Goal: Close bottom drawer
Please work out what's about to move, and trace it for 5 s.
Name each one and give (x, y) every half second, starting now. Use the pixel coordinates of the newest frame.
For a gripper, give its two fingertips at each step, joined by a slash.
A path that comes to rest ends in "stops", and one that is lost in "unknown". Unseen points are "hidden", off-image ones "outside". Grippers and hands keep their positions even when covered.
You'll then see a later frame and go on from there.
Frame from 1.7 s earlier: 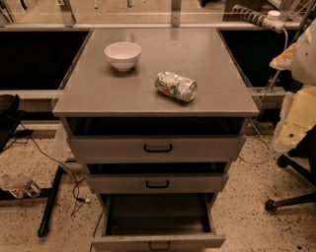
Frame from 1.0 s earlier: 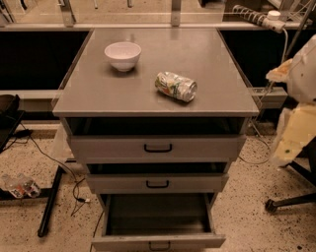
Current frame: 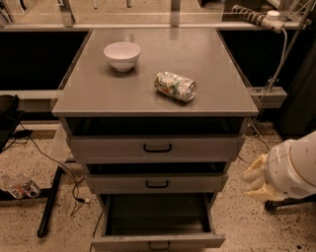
robot gripper with yellow fingers: (241, 177)/(242, 190) (241, 180)/(242, 187) (237, 188)/(238, 192) (232, 199)/(233, 204) (223, 215)/(224, 220) (220, 218)/(221, 222) (214, 222)/(215, 226) (208, 225)/(209, 229) (206, 228)/(206, 232) (204, 232)/(204, 236) (202, 237)/(203, 241)

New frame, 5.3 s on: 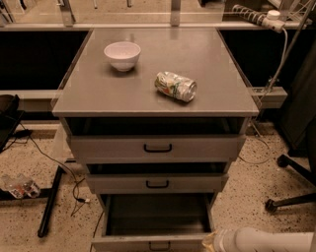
grey drawer with black handle: (159, 222) (159, 222) (159, 222) (159, 222) (159, 222) (159, 219) (159, 217) (159, 217) (158, 209) (158, 200) (158, 198)
robot gripper with yellow fingers: (202, 240)/(202, 244) (202, 241)/(203, 244) (202, 241)/(202, 245) (202, 242)/(202, 245) (198, 241)/(199, 245) (198, 241)/(199, 245) (199, 241)/(199, 245) (203, 237)/(196, 249) (201, 226)/(188, 247) (195, 217)/(181, 238) (191, 212)/(179, 231)

